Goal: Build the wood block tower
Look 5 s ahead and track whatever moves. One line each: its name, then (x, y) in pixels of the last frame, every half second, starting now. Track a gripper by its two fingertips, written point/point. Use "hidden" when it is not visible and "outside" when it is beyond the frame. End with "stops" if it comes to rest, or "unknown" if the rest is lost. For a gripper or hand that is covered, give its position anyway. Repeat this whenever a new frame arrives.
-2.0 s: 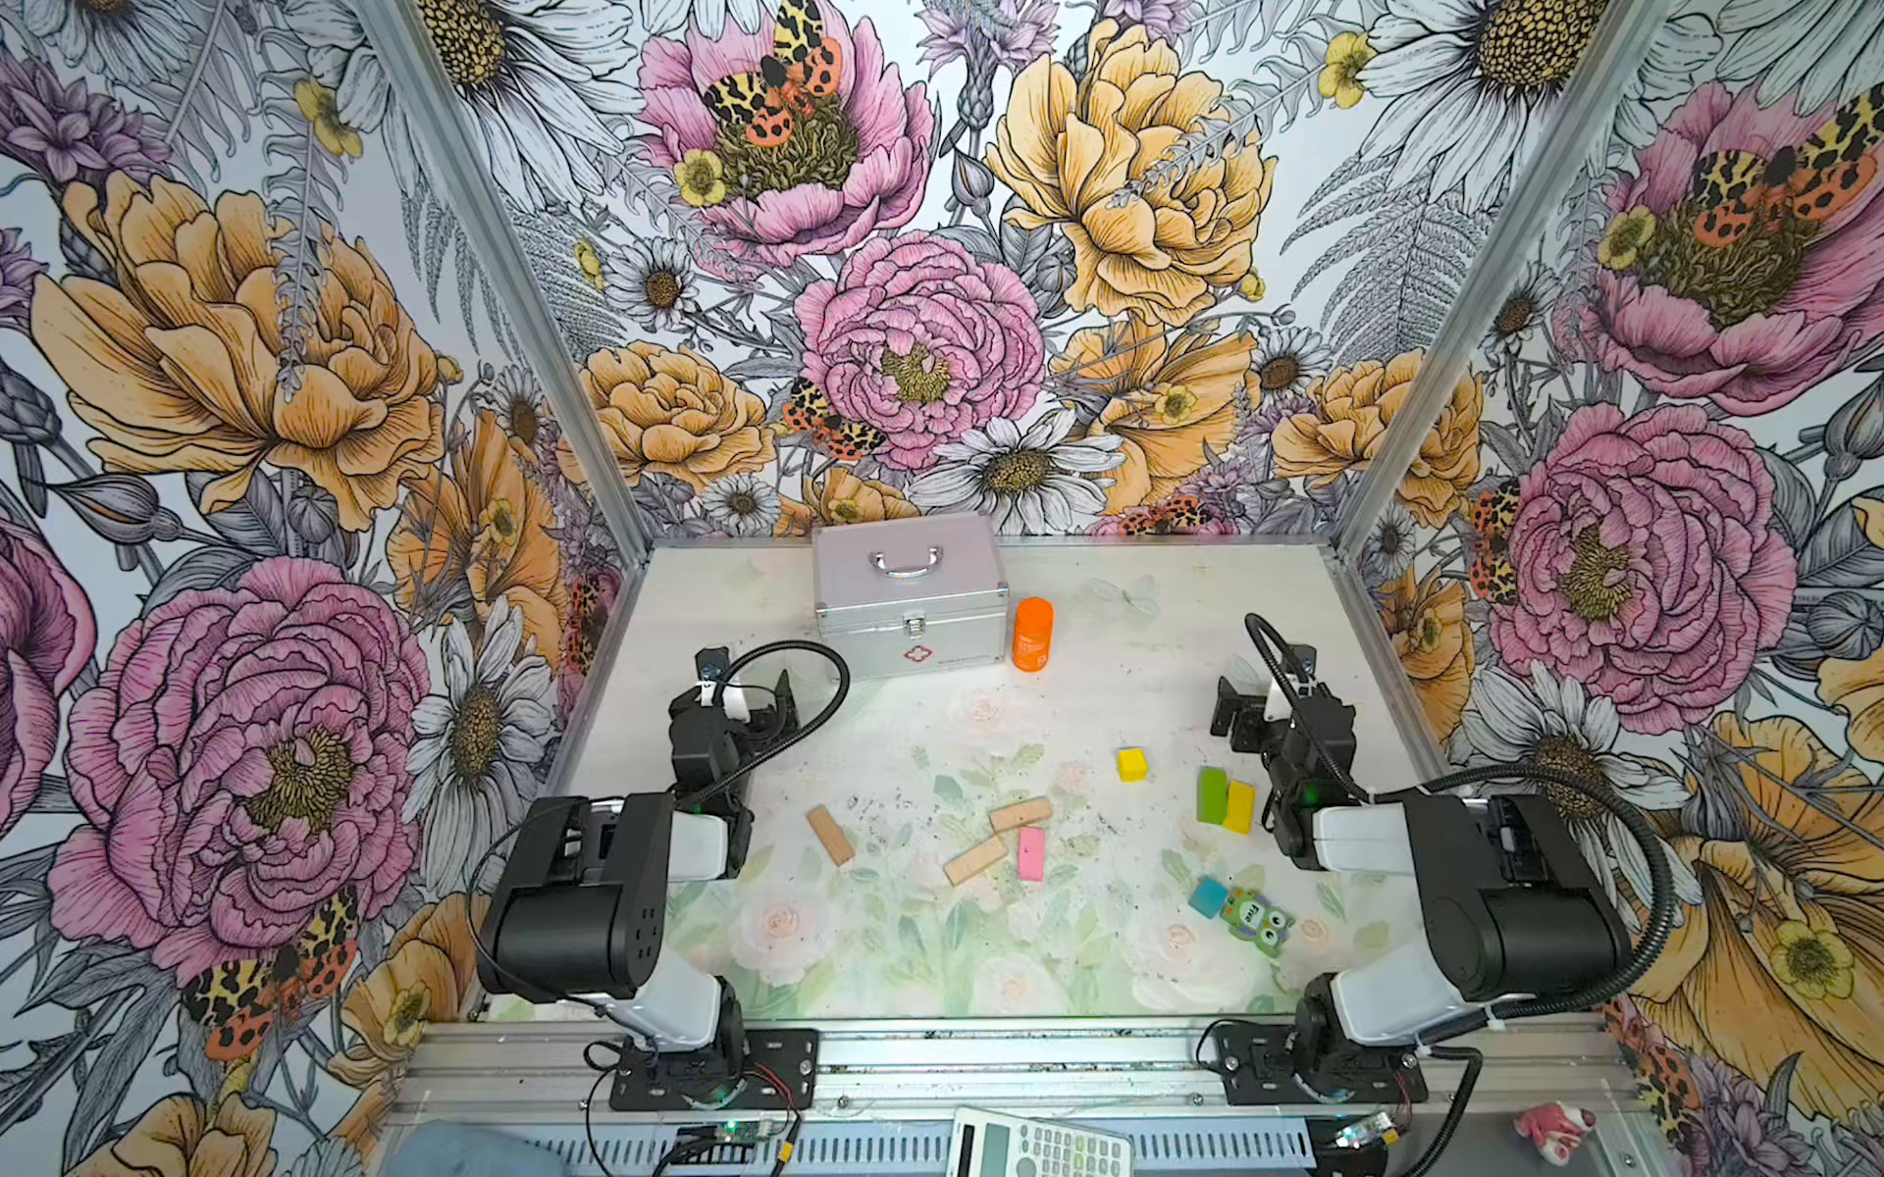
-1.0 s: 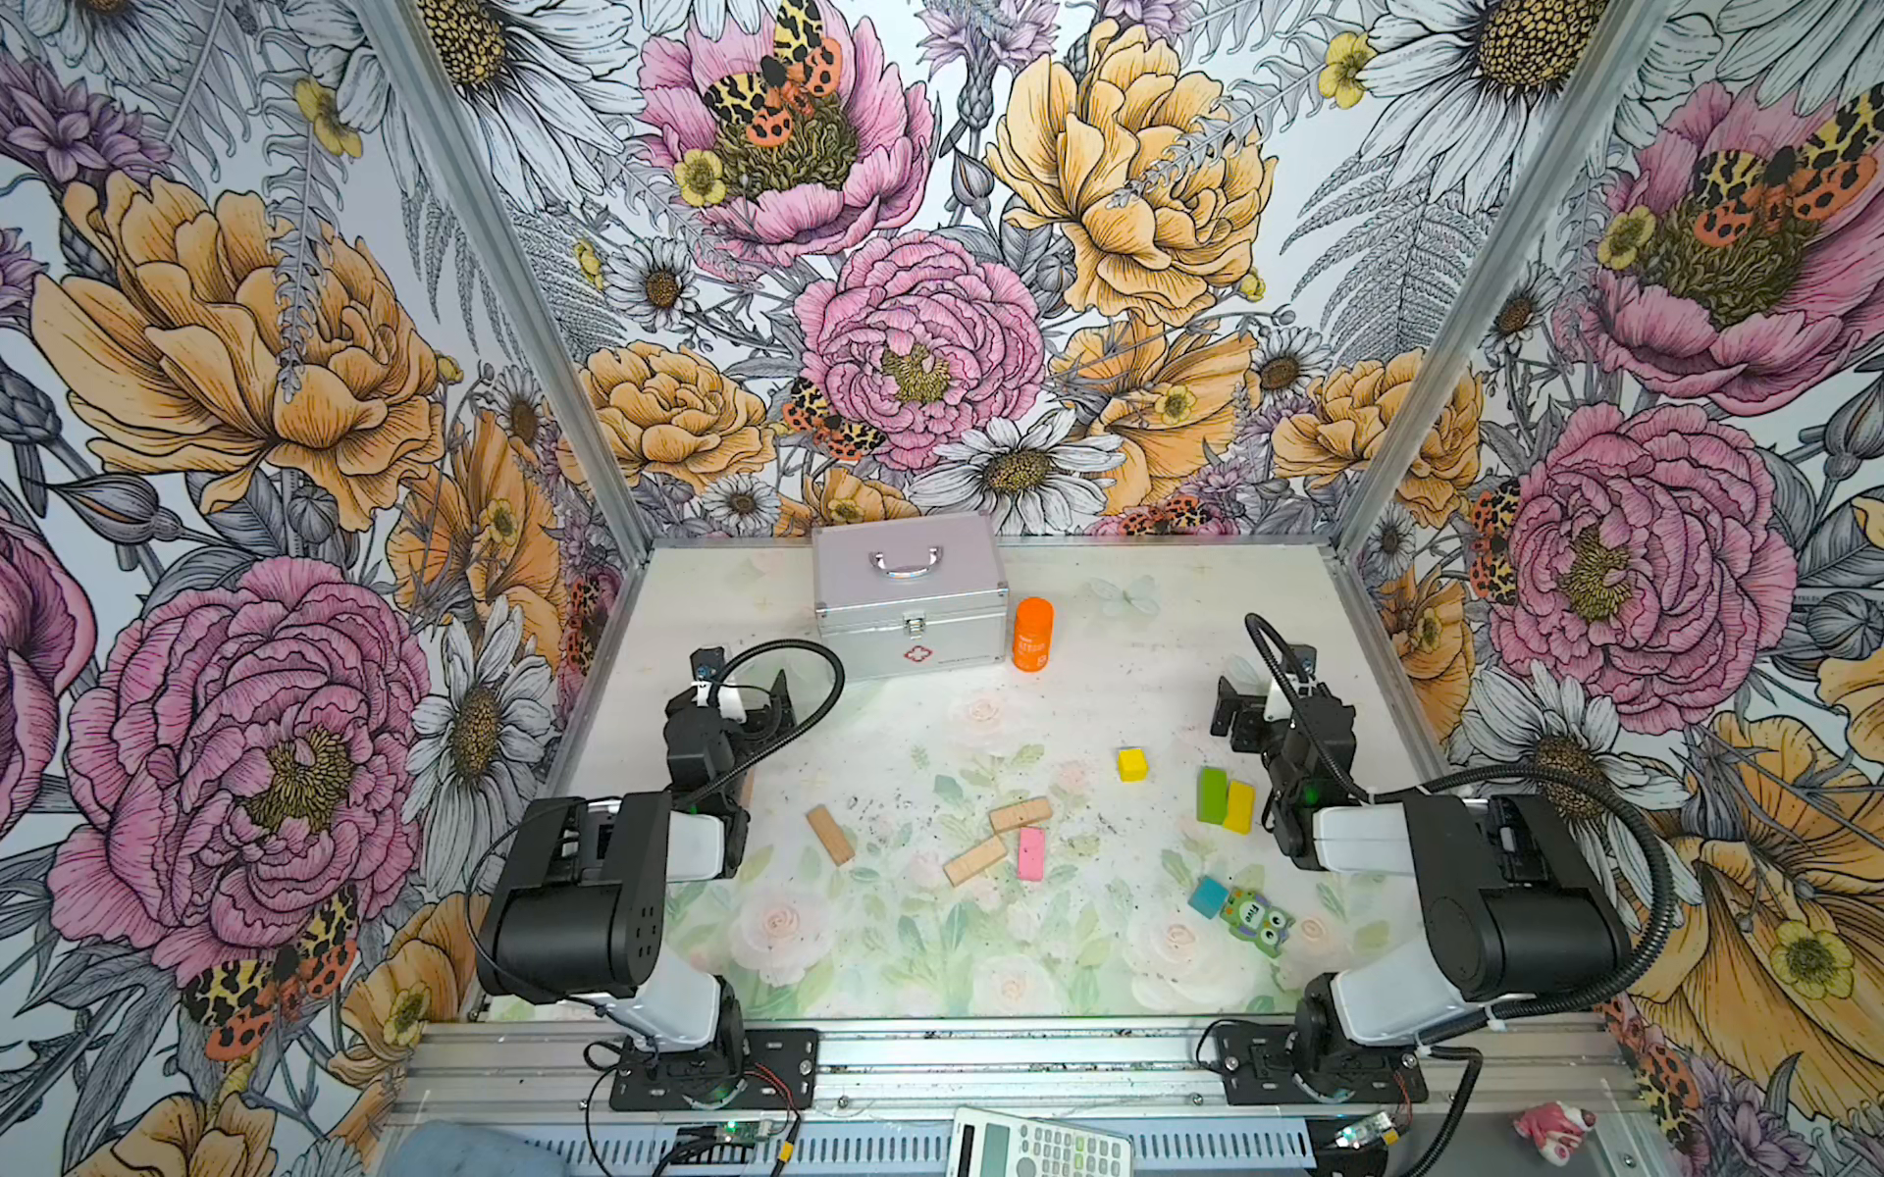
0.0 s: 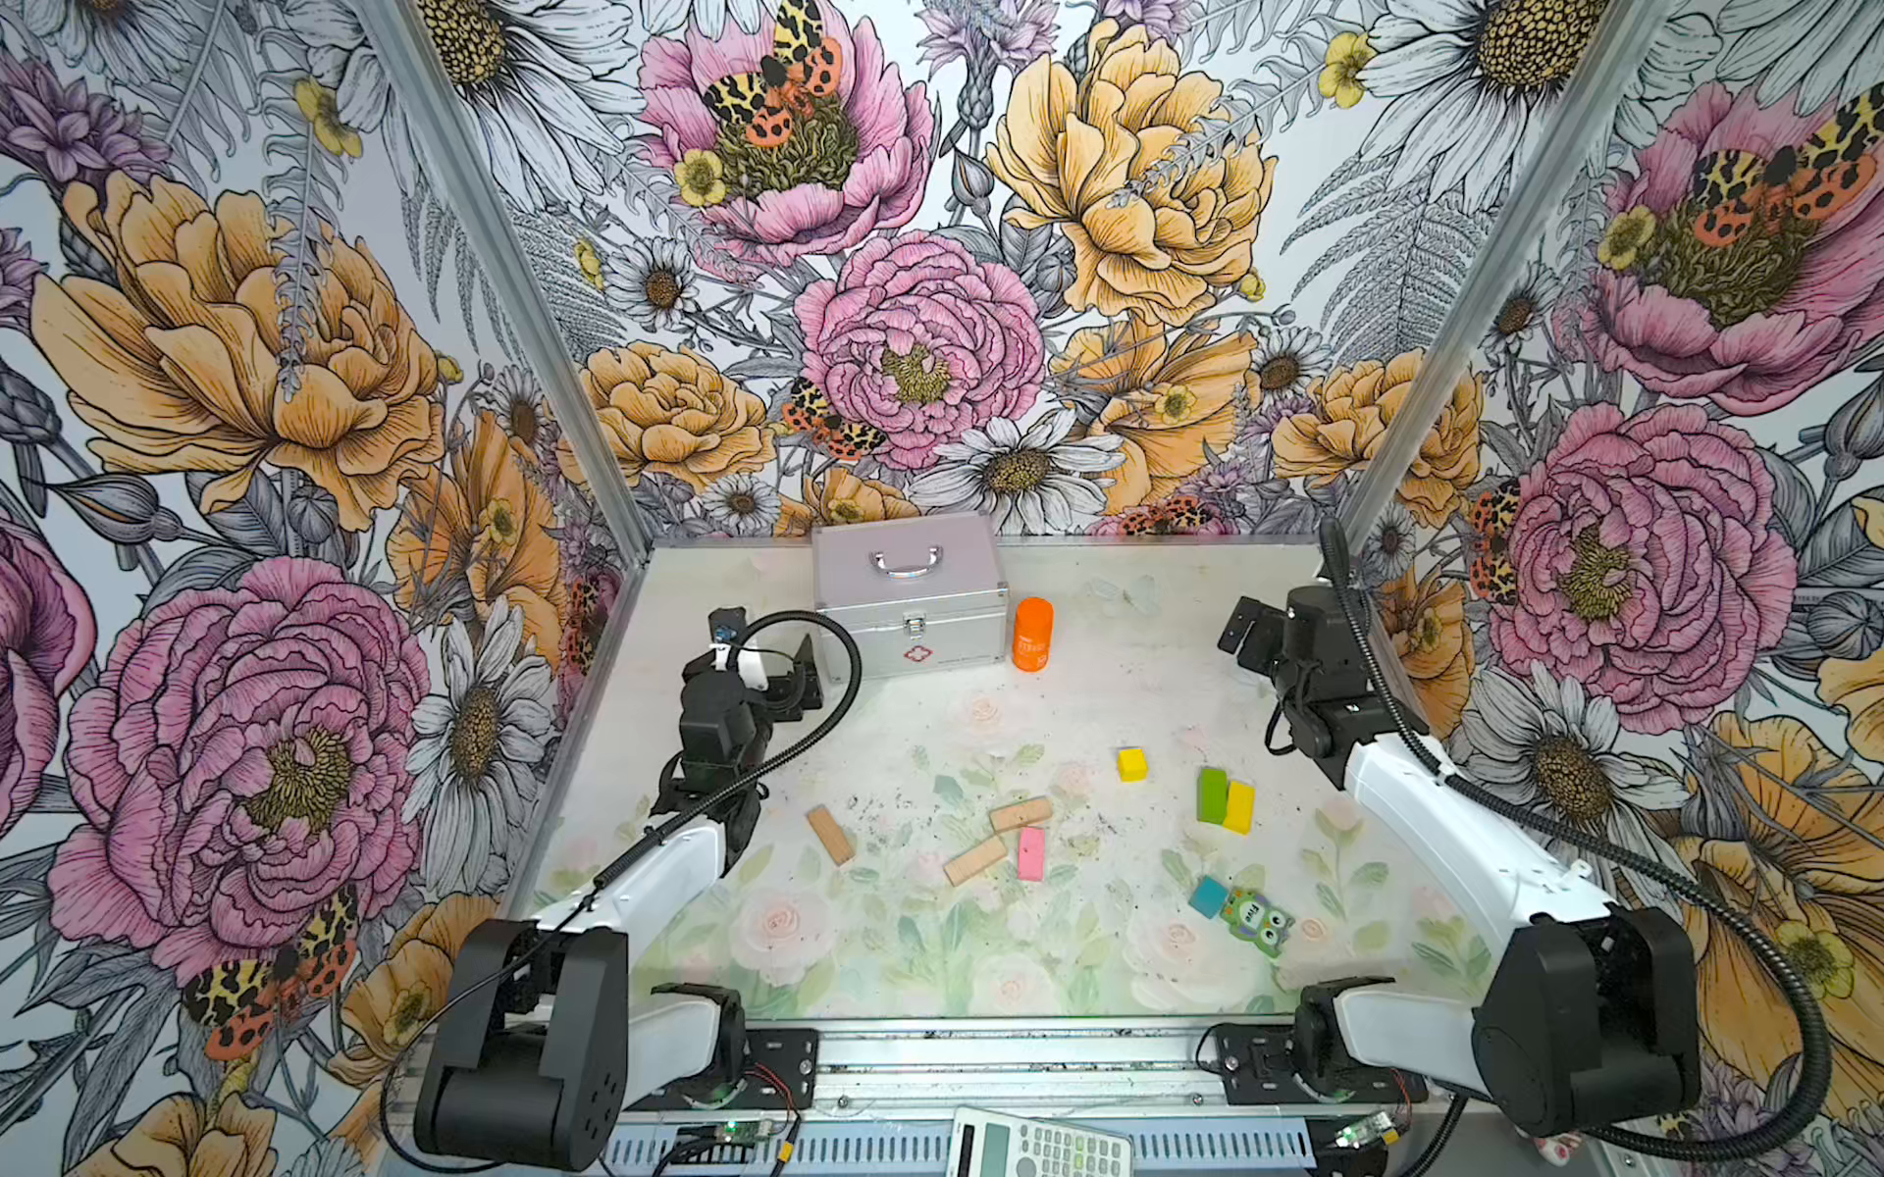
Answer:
robot's left gripper: (733, 645)/(811, 641) (839, 700)/(919, 704) (795, 764)/(876, 751) (764, 786)/(841, 762) stops
robot's right gripper: (1242, 607)/(1318, 636) (1166, 700)/(1240, 711) (1058, 787)/(1123, 778) (996, 814)/(1059, 798) (985, 815)/(1048, 799) (987, 817)/(1050, 802) (994, 821)/(1056, 806) (996, 812)/(1050, 798) (1013, 771)/(1066, 765) (1034, 737)/(1087, 737) (1039, 735)/(1101, 736)

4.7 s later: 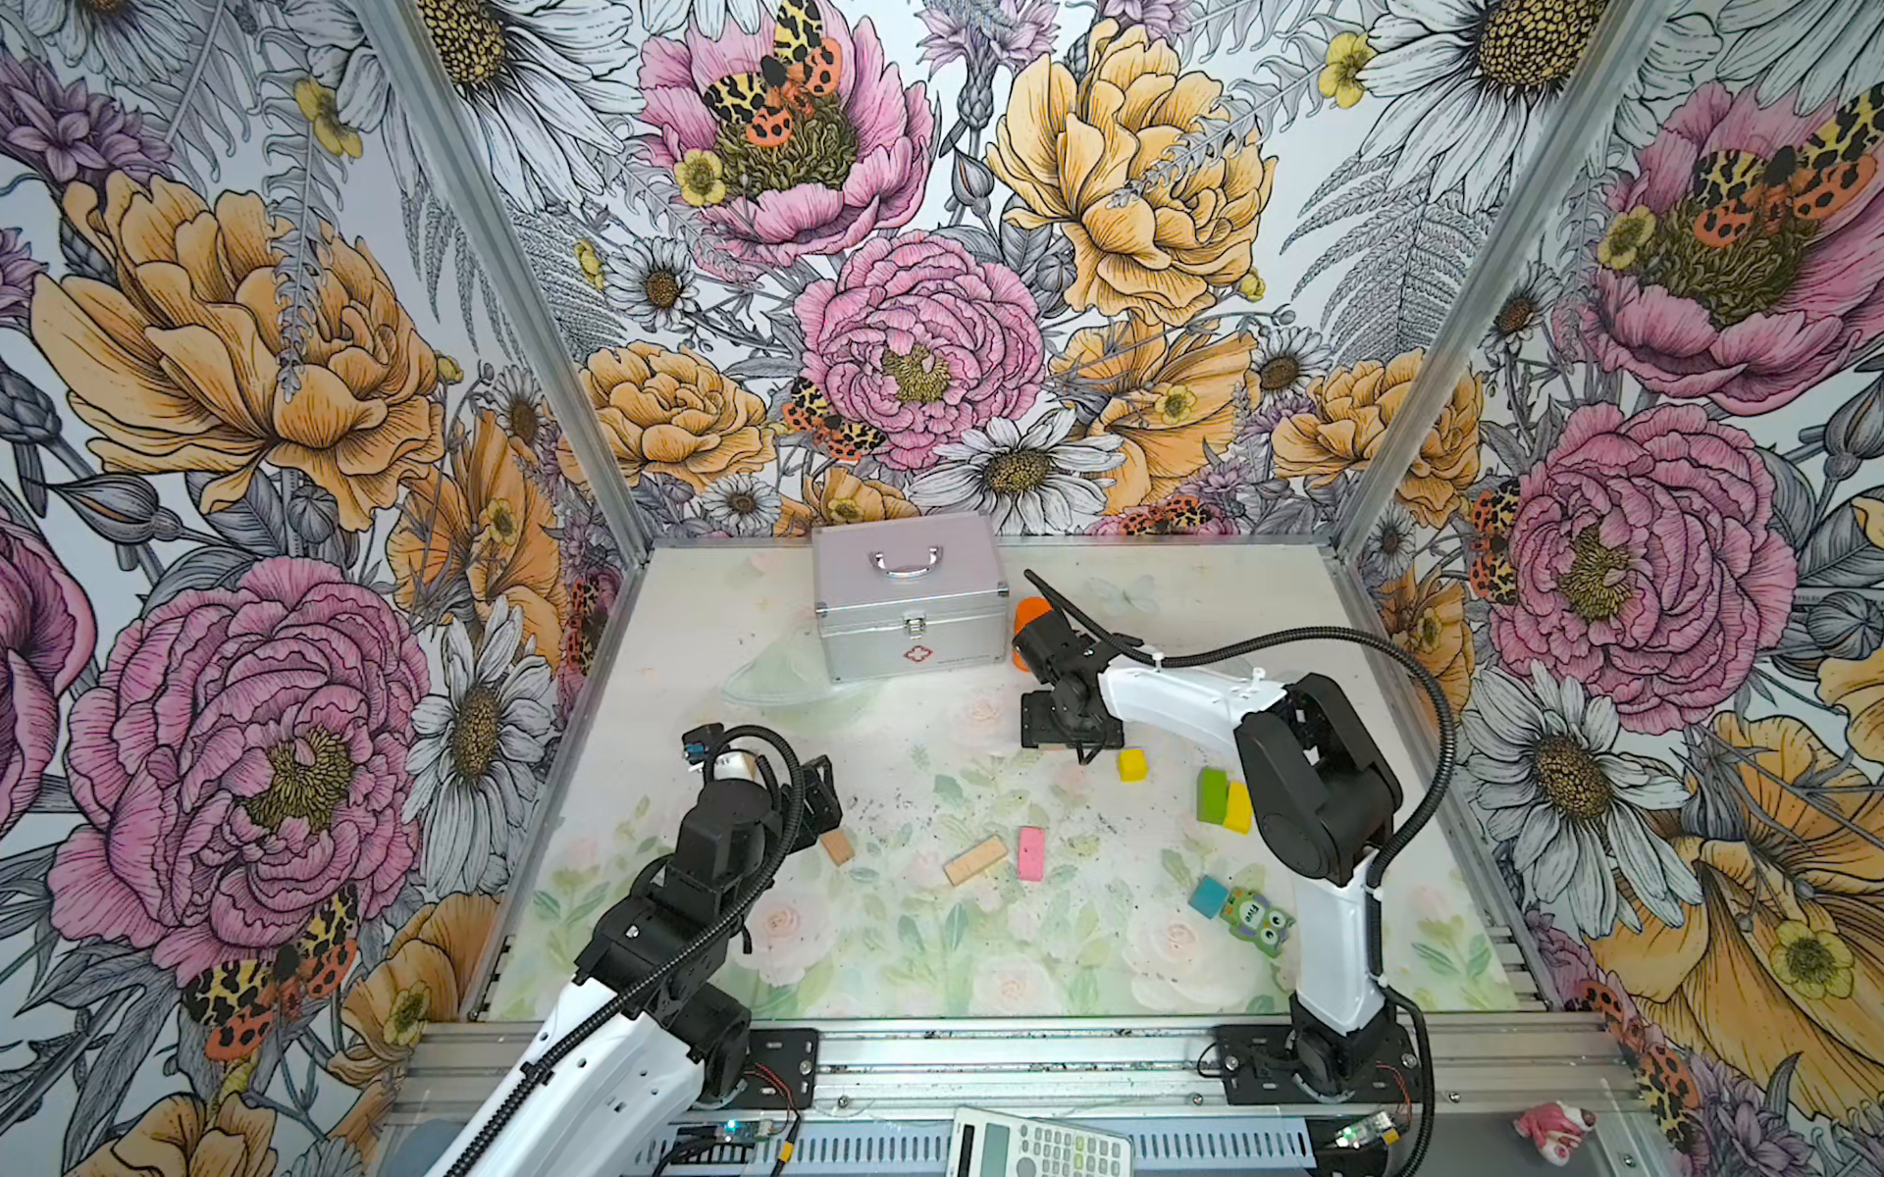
pink block: (1030, 853) (1030, 853) (1030, 853) (1030, 853) (1030, 853) (1054, 856) (1127, 856) (1133, 856) hidden (1133, 856) (1133, 856)
robot's left gripper: (755, 792)/(827, 763) (758, 792)/(829, 765) (796, 816)/(862, 798) (802, 821)/(869, 804) (799, 815)/(868, 797) (804, 817)/(873, 800) (850, 829)/(920, 819) (862, 781)/(935, 777) (853, 772)/(910, 756) (814, 779)/(865, 752) (790, 784)/(833, 747)
robot's right gripper: (1036, 734)/(1094, 735) (1027, 738)/(1094, 736) (1000, 818)/(1064, 805) (1014, 835)/(1069, 825) (1020, 841)/(1065, 833) (1037, 845)/(1071, 840) (1121, 844)/(1160, 845) (1105, 838)/(1161, 837) (1018, 849)/(1078, 836) (957, 853)/(1015, 833) (941, 865)/(1009, 838)

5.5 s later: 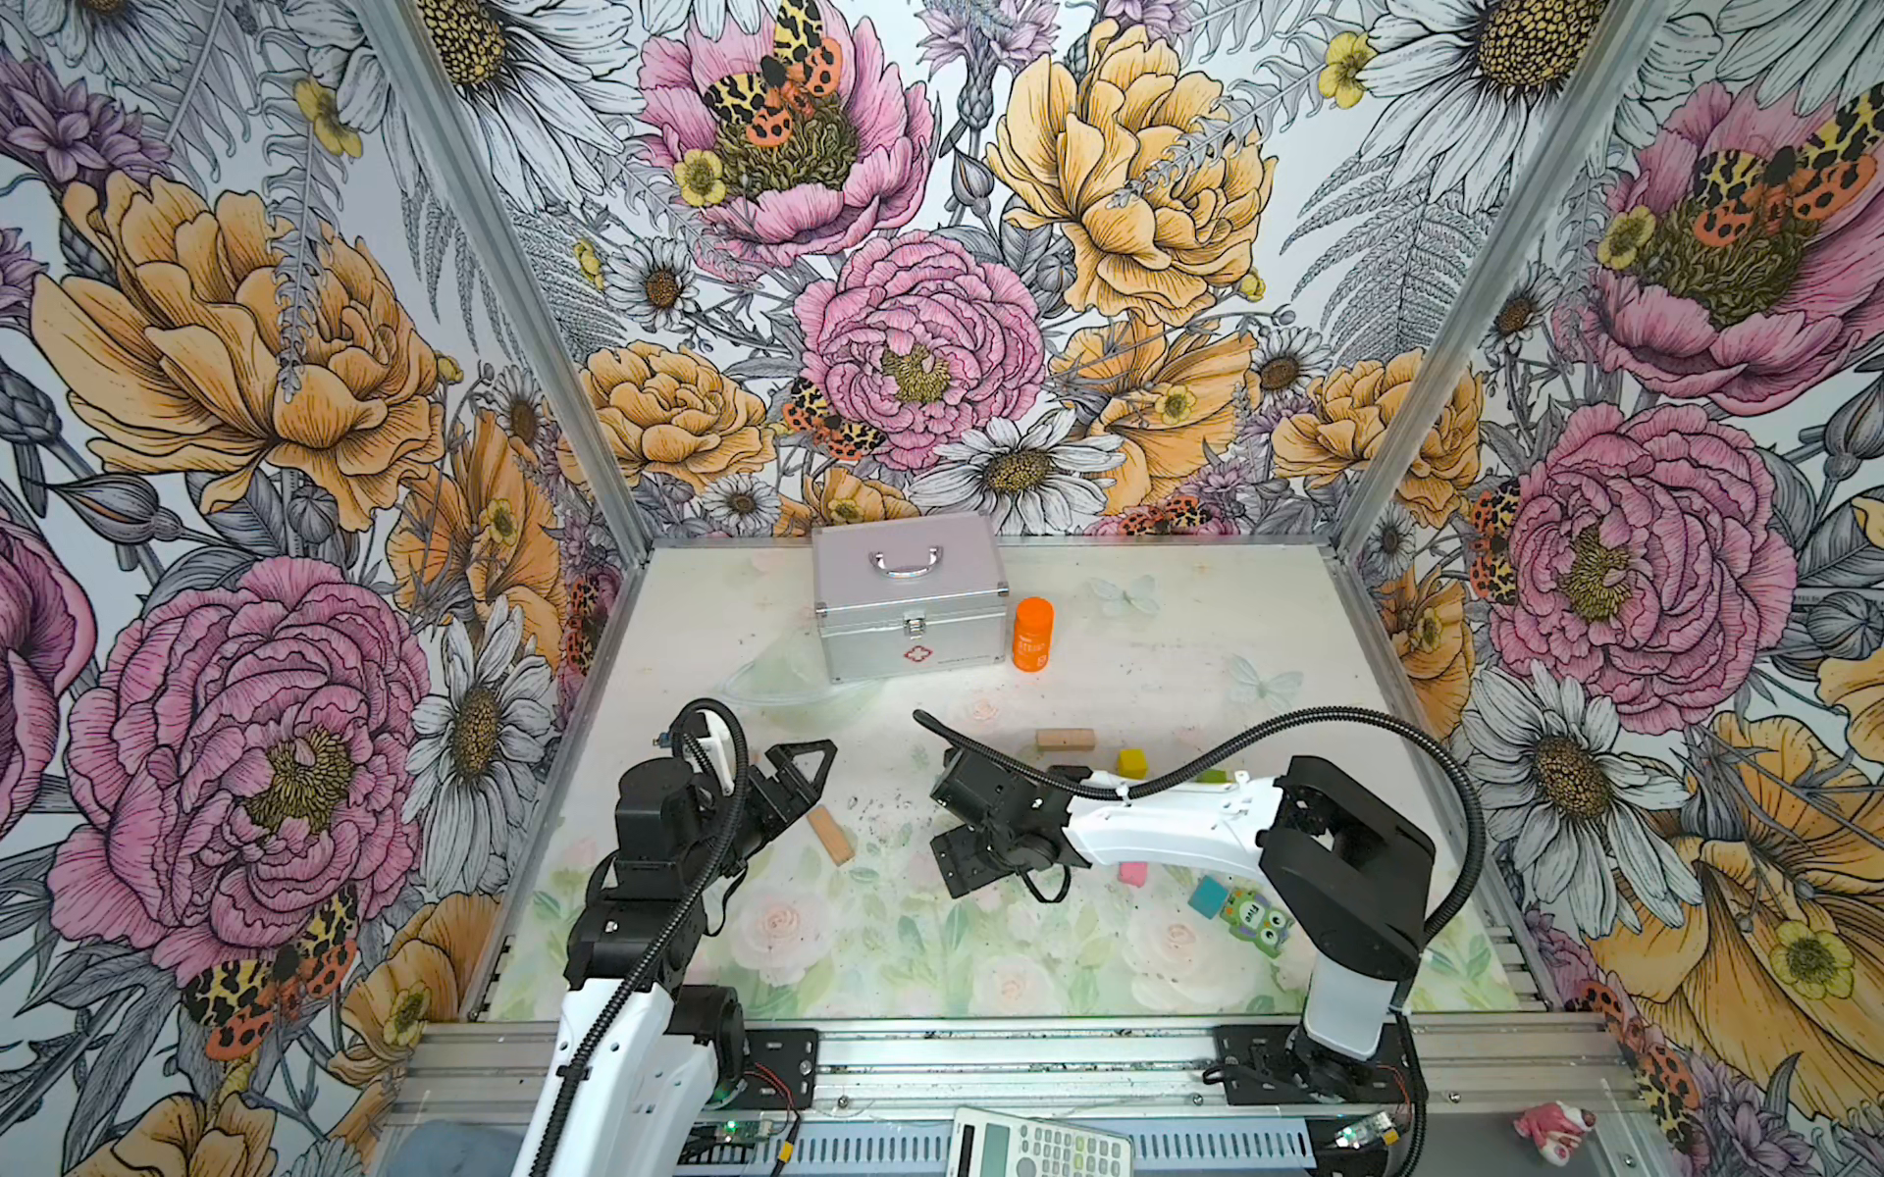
robot's right gripper: (943, 870)/(1001, 844) (950, 873)/(1006, 846) (958, 863)/(1010, 840) (1002, 825)/(1056, 812) (1034, 789)/(1089, 787) (1044, 768)/(1098, 772) (1039, 765)/(1093, 771) (1039, 759)/(1092, 766) (1040, 761)/(1100, 765) (1041, 771)/(1105, 775) (1054, 780)/(1093, 782)

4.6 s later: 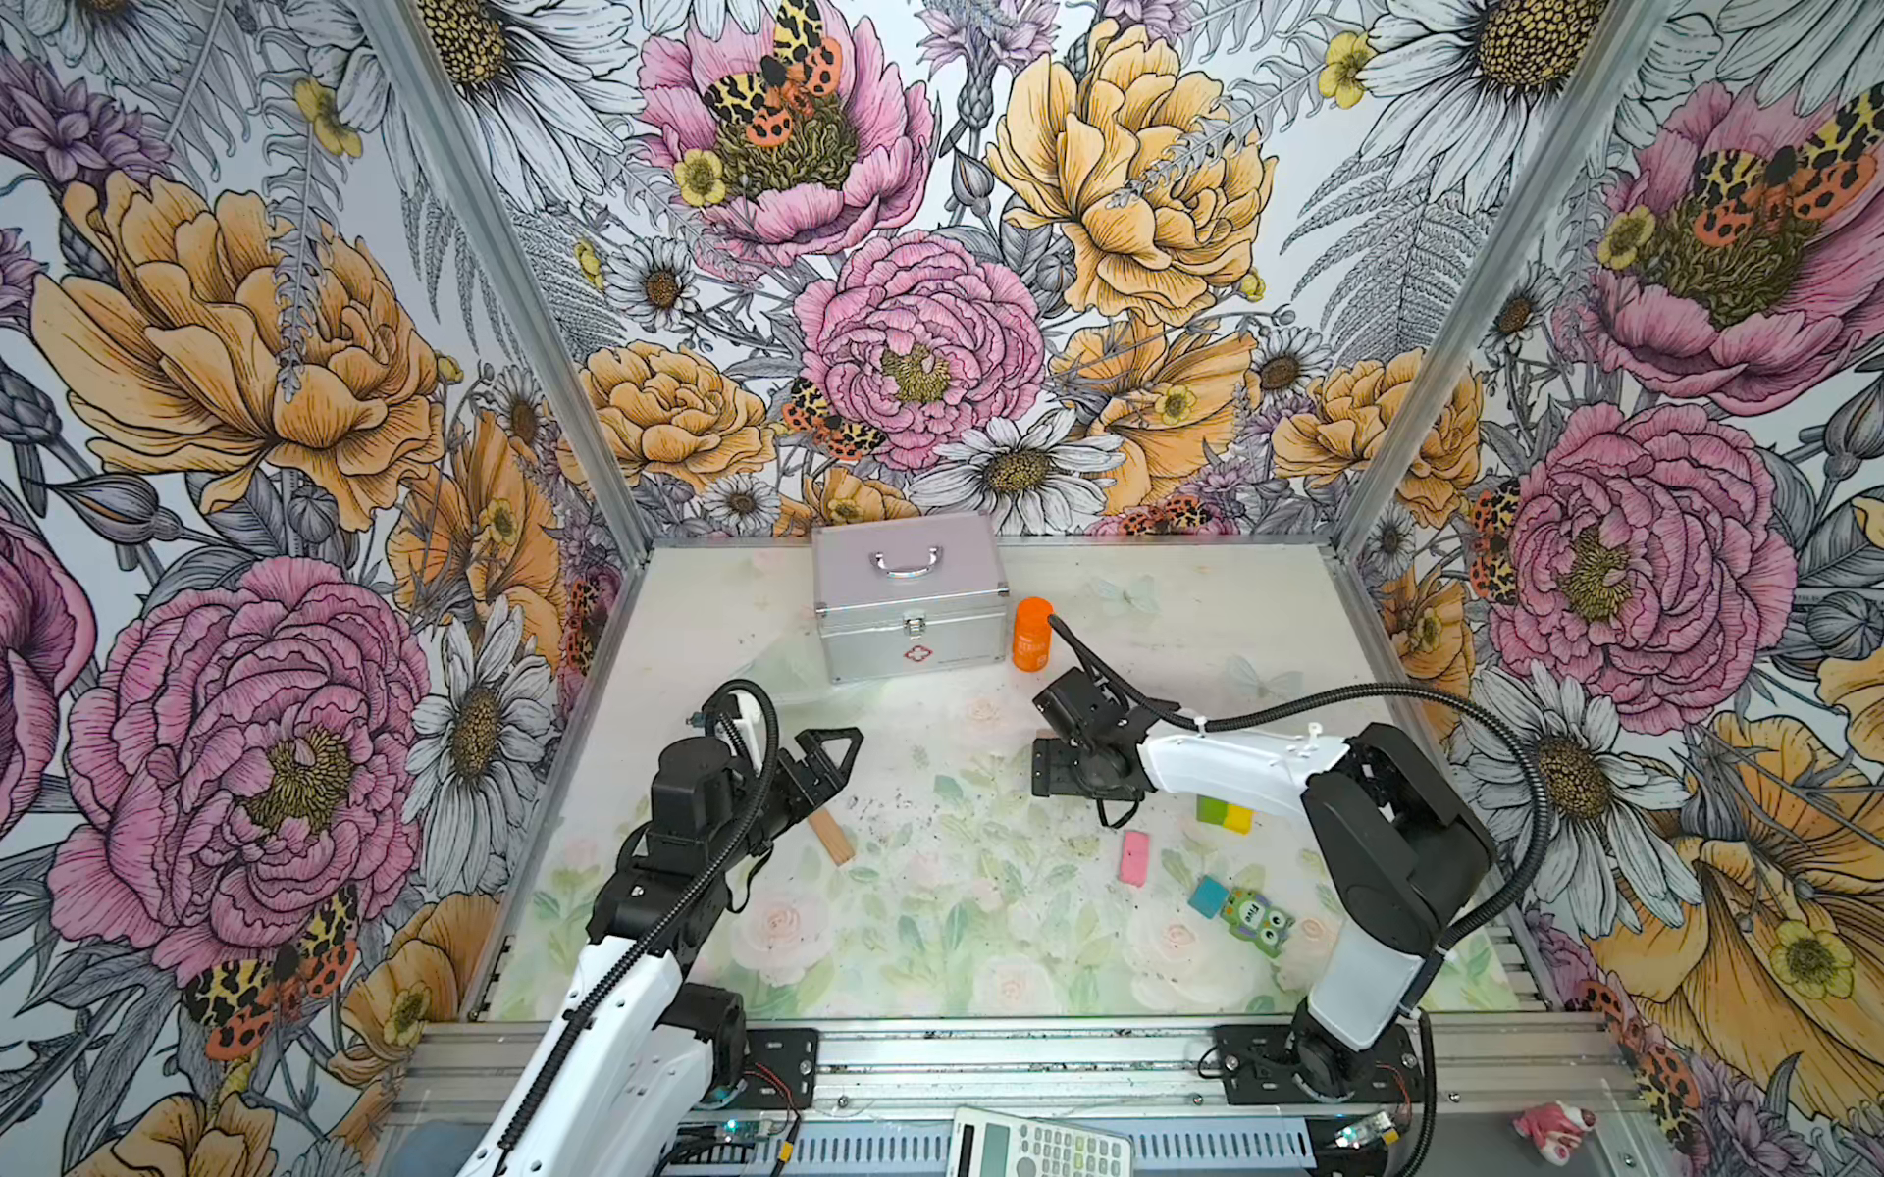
robot's left gripper: (816, 770)/(860, 736) (812, 768)/(854, 735) (810, 772)/(853, 737) (810, 766)/(854, 732) (810, 764)/(854, 730) (804, 767)/(851, 731) (792, 814)/(847, 775) (808, 874)/(868, 835) (808, 852)/(862, 819) (841, 827)/(885, 804) (913, 799)/(958, 785)
robot's right gripper: (1042, 775)/(1106, 779) (1058, 783)/(1090, 785) (1058, 788)/(1081, 789) (1054, 777)/(1075, 778) (1051, 770)/(1072, 771) (1047, 769)/(1076, 770) (1037, 739)/(1092, 741) (1083, 769)/(1140, 772) (1109, 767)/(1166, 774) (1118, 765)/(1175, 773) (1142, 770)/(1200, 780)

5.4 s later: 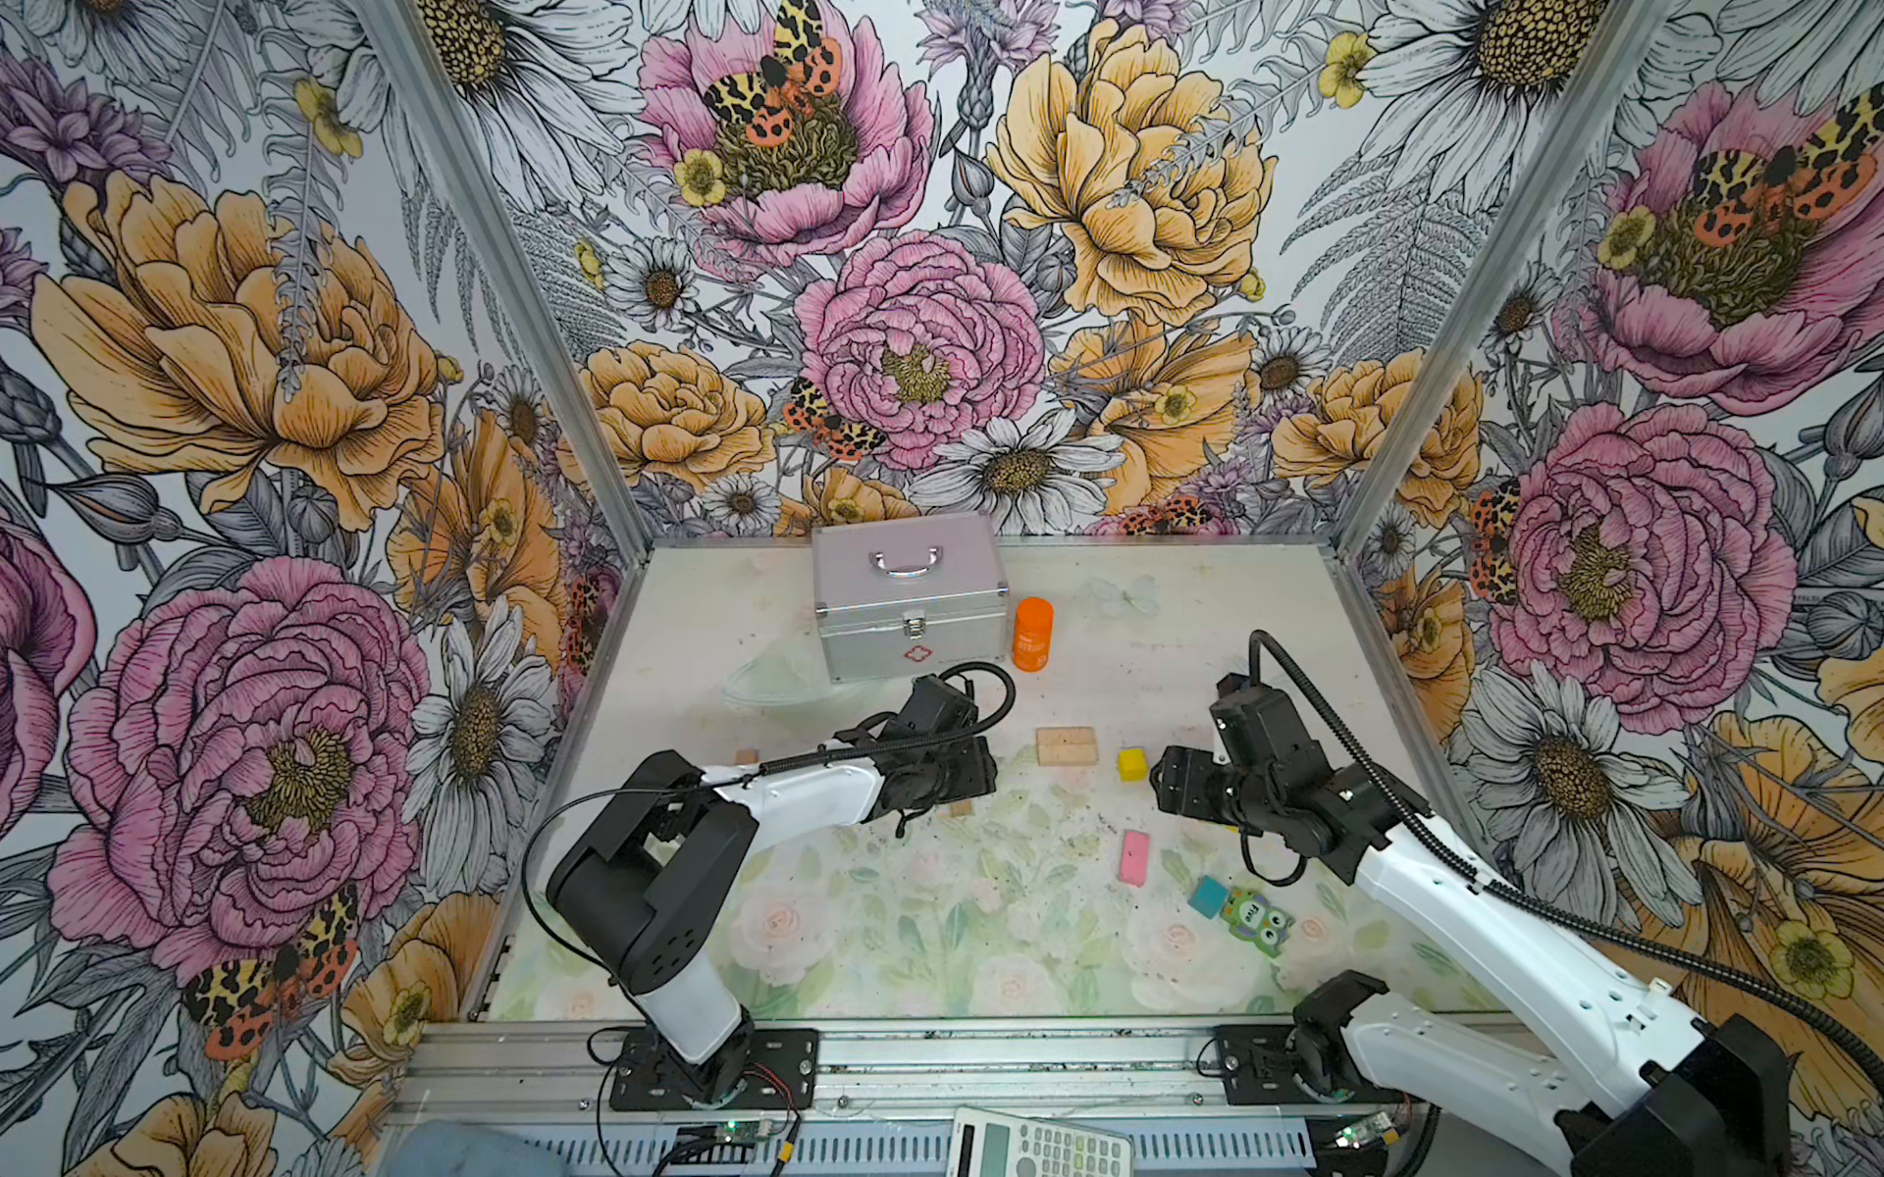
robot's left gripper: (951, 781)/(996, 771) (901, 760)/(953, 747) (826, 829)/(881, 806) (846, 820)/(900, 802) (921, 808)/(964, 800) (944, 791)/(985, 784) (943, 793)/(983, 786) (950, 793)/(978, 789) (959, 785)/(978, 782) (989, 750)/(1008, 747) (1030, 741)/(1049, 739)
robot's right gripper: (1154, 775)/(1213, 786) (1102, 782)/(1163, 781) (1002, 792)/(1060, 751) (1033, 745)/(1105, 717) (1116, 745)/(1199, 736) (1141, 754)/(1226, 752) (1137, 761)/(1221, 757) (1136, 765)/(1219, 762) (1136, 768)/(1218, 764) (1145, 771)/(1229, 769) (1158, 773)/(1241, 774)

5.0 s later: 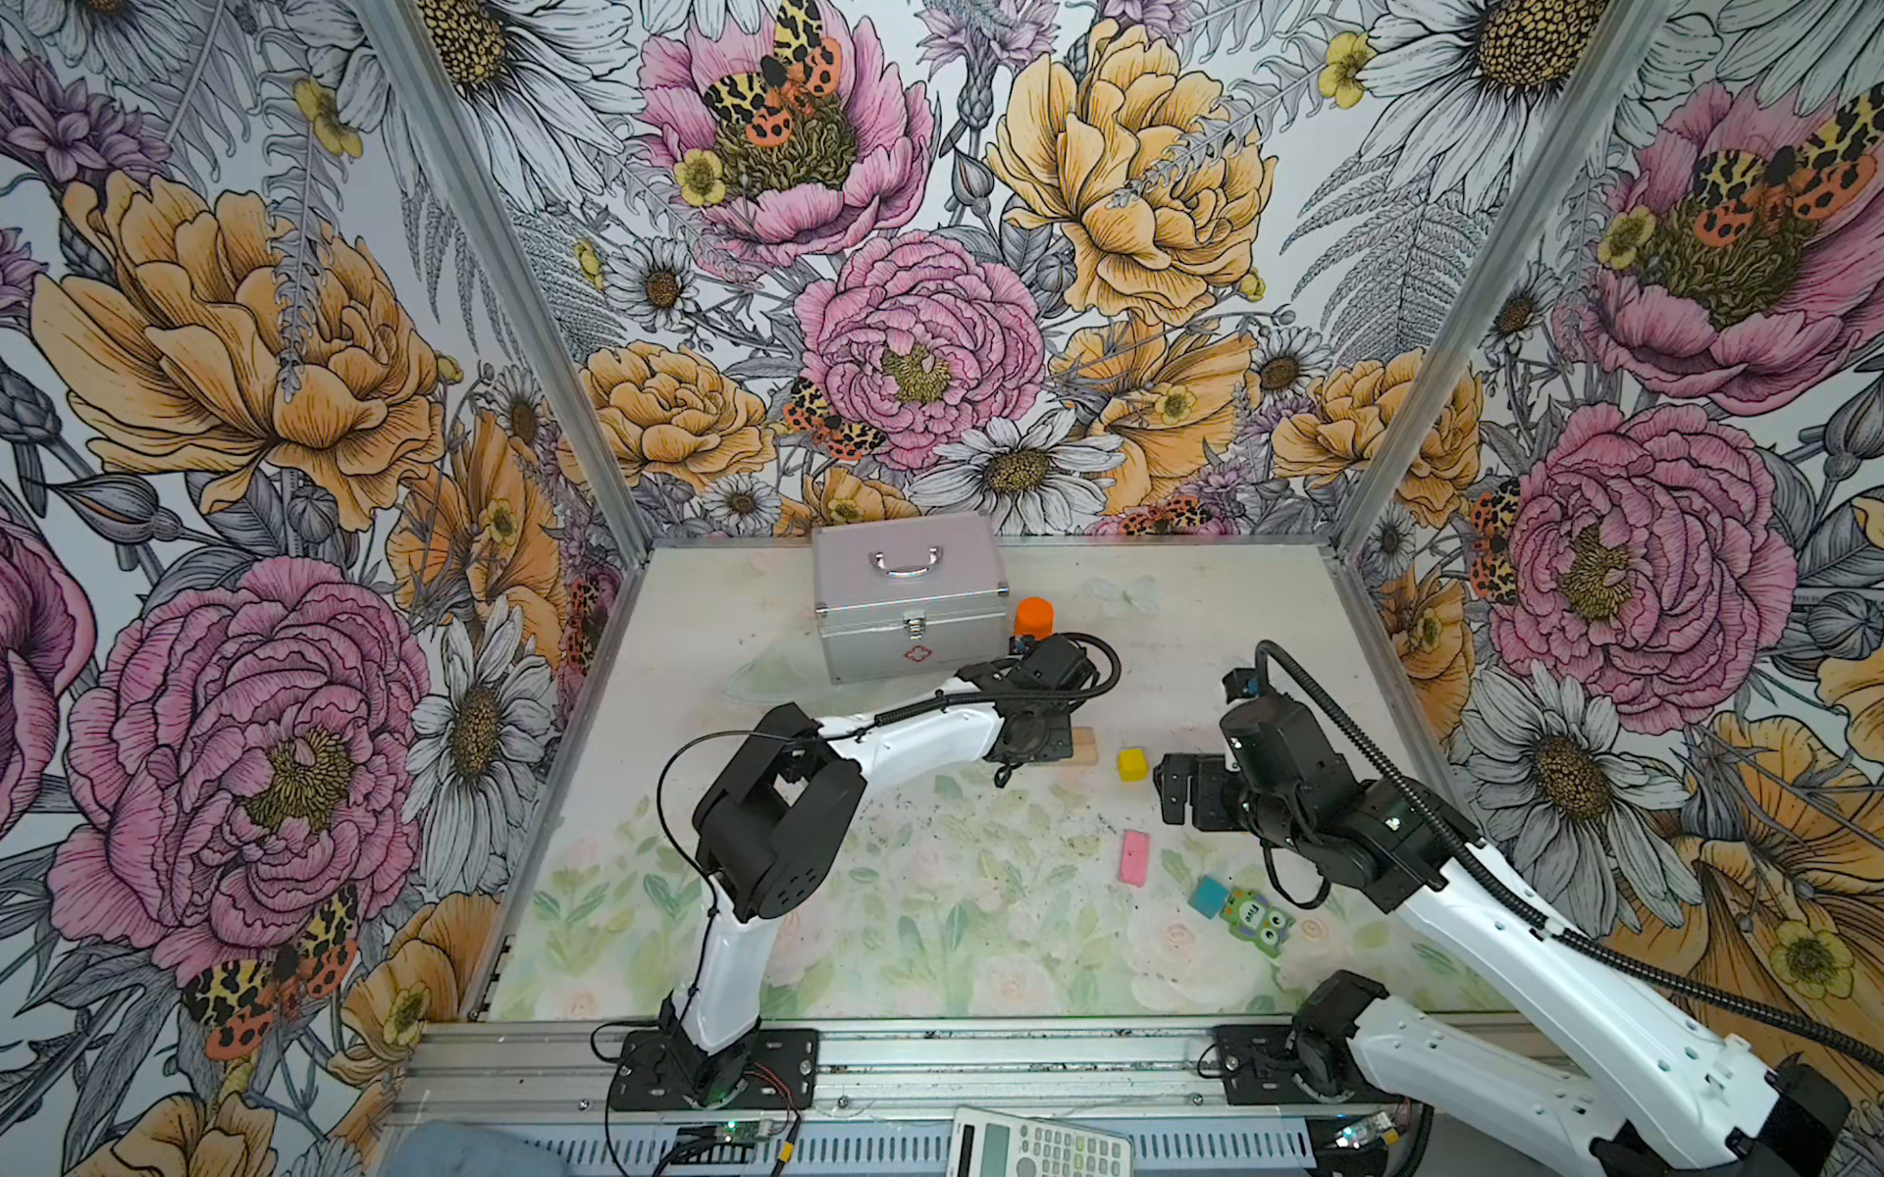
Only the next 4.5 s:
robot's left gripper: (1030, 741)/(1049, 739) (1048, 748)/(1067, 747) (1053, 745)/(1072, 745) (1045, 748)/(1077, 747) (1033, 740)/(1072, 740) (866, 746)/(910, 736) (727, 788)/(790, 753) (705, 799)/(769, 757) (700, 811)/(762, 765) (716, 813)/(773, 773)
robot's right gripper: (1158, 773)/(1241, 774) (1164, 775)/(1247, 776) (1166, 776)/(1249, 778) (1169, 774)/(1252, 777) (1167, 776)/(1249, 779) (1140, 768)/(1219, 766) (1063, 768)/(1139, 755) (968, 765)/(1039, 740) (957, 764)/(1026, 737) (976, 774)/(1046, 747)

